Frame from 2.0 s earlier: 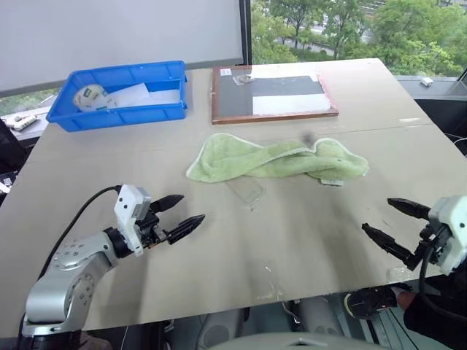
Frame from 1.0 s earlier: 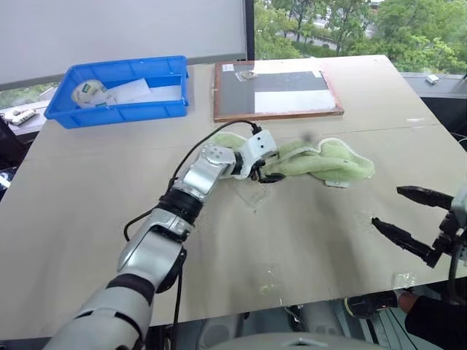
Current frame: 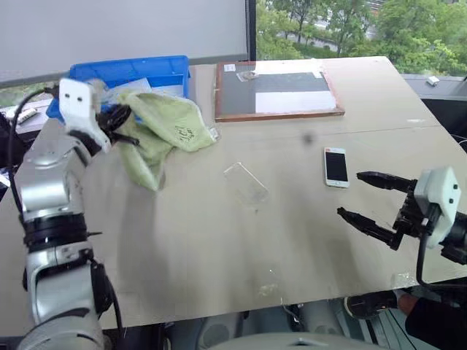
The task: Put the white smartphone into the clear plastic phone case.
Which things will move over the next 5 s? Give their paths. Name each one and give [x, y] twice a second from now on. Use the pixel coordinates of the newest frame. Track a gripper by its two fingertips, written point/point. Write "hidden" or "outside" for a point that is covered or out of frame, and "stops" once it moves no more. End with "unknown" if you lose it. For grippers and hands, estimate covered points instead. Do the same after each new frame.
green towel: [162, 133] [149, 150] [146, 151] [145, 152] [144, 152] [148, 152] [147, 152] [143, 153] [141, 153] [140, 154] [137, 155]
clear plastic phone case: [246, 184] [244, 183] [241, 186] [243, 193] [251, 201] [265, 199] [280, 195] [277, 195] stops
white smartphone: [336, 167] [334, 167] [331, 166] [332, 166] [332, 166] [336, 167] [335, 167] [332, 166] [330, 165] [325, 167] [307, 177]
left gripper: [128, 107]/[131, 111] [146, 137]/[152, 145] [209, 143]/[219, 156] [233, 179]/[238, 186] [260, 209]/[260, 212] [274, 209]/[275, 211] [290, 203]/[291, 206] [274, 178]/[280, 199] [252, 157]/[264, 188] [237, 155]/[253, 184] [227, 169]/[240, 199]
right gripper: [357, 175]/[337, 210] [350, 178]/[331, 213] [352, 186]/[331, 219] [357, 188]/[333, 219] [360, 186]/[333, 213] [363, 182]/[333, 202] [342, 200]/[320, 230] [355, 178]/[329, 199] [358, 162]/[330, 172] [336, 162]/[316, 166] [311, 168]/[299, 182]

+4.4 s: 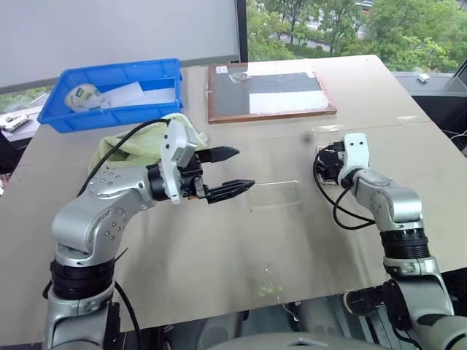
green towel: [141, 154] [138, 155] [135, 156] [132, 156] [131, 157] [130, 157] [130, 157] [130, 158] [132, 158] [136, 156] [141, 155]
white smartphone: [329, 165] [311, 175] [292, 184] [282, 190] [283, 192] [282, 192] [282, 191] [281, 192] [282, 192] [286, 191] [290, 191]
left gripper: [239, 152]/[255, 182] [229, 167]/[243, 196] [219, 181]/[230, 210] [210, 194]/[220, 223] [207, 197]/[217, 226] [211, 196]/[220, 226] [217, 197]/[224, 221] [224, 201]/[227, 211] [233, 200]/[234, 202] [241, 199]/[241, 201] [249, 197]/[249, 200]
right gripper: [341, 160]/[319, 163] [316, 167]/[302, 179] [291, 173]/[285, 195] [277, 176]/[277, 204] [275, 179]/[280, 205] [275, 172]/[280, 201] [272, 169]/[276, 191] [270, 177]/[272, 188] [270, 174]/[271, 178] [280, 180]/[280, 184] [289, 186]/[289, 189]

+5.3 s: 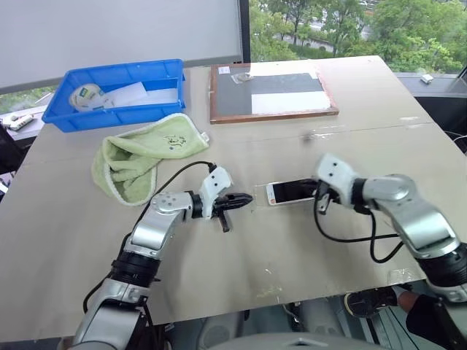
white smartphone: [293, 191] [285, 192] [277, 192] stops
left gripper: [252, 197]/[253, 199] [251, 197]/[252, 199] [250, 197]/[250, 199] [248, 197]/[249, 199] [249, 197]/[250, 199] [250, 199]/[251, 201] [249, 198]/[250, 200] [244, 190]/[244, 192] [242, 185]/[242, 187] [252, 187]/[252, 190] [265, 187]/[265, 190]
right gripper: [301, 183]/[301, 186] [302, 186]/[302, 189] [303, 190]/[303, 192] [301, 187]/[301, 190] [303, 183]/[303, 186] [305, 183]/[305, 186] [303, 189]/[303, 192] [302, 186]/[302, 189] [296, 183]/[296, 186] [288, 185]/[288, 188] [298, 180]/[298, 183]

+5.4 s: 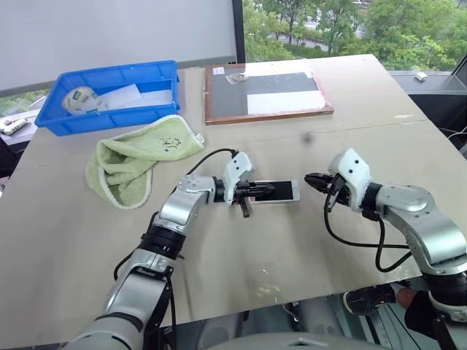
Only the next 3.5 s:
green towel: [138, 156] [138, 156] [138, 157] [144, 161] [149, 167] [147, 168] [147, 166] [139, 160]
clear plastic phone case: [274, 192] [274, 192] [273, 193] [275, 195] [275, 201] [274, 203] [275, 202] [275, 198]
white smartphone: [274, 191] [274, 191] [273, 191] [275, 194] [275, 200] [274, 203] [275, 201] [275, 198]
left gripper: [274, 187]/[274, 190] [273, 188]/[273, 191] [269, 191]/[269, 194] [267, 194]/[267, 197] [266, 201]/[266, 204] [266, 202]/[266, 204] [267, 199]/[267, 201] [266, 180]/[267, 183]
right gripper: [305, 176]/[305, 179] [304, 180]/[304, 183] [291, 190]/[291, 193] [290, 192]/[290, 195] [292, 196]/[292, 199] [291, 199]/[291, 202] [295, 197]/[293, 202] [309, 182]/[298, 198]

